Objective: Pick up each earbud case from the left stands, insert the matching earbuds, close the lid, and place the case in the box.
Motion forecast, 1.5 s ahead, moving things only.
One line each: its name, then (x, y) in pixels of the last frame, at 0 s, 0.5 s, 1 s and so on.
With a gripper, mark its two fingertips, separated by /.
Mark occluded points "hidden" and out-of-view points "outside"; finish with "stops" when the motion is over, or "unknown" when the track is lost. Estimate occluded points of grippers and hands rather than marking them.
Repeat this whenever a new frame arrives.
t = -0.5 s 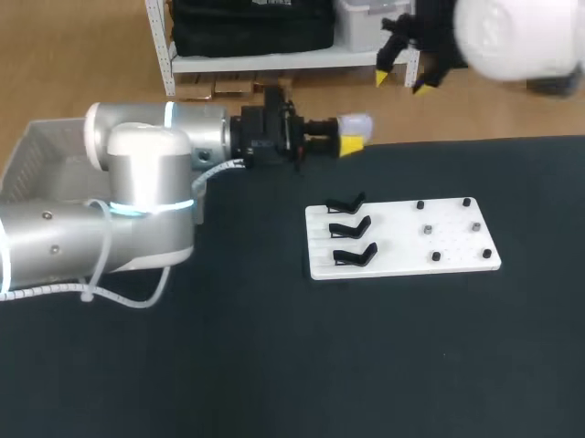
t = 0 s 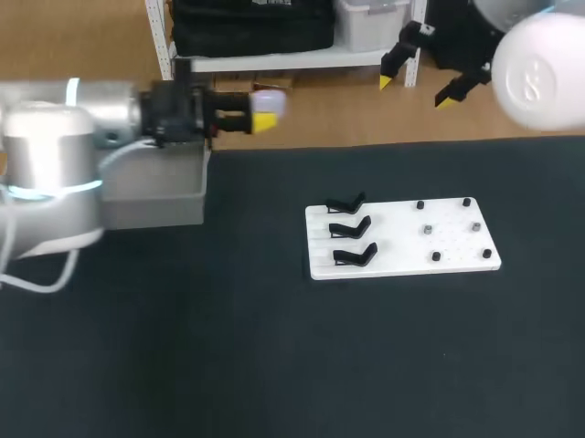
lavender earbud case: (269, 104) (168, 123) (149, 152) (166, 187)
robot's left gripper: (274, 106)/(275, 116) (172, 125)/(176, 134) (151, 155)/(155, 162) (154, 137)/(169, 161)

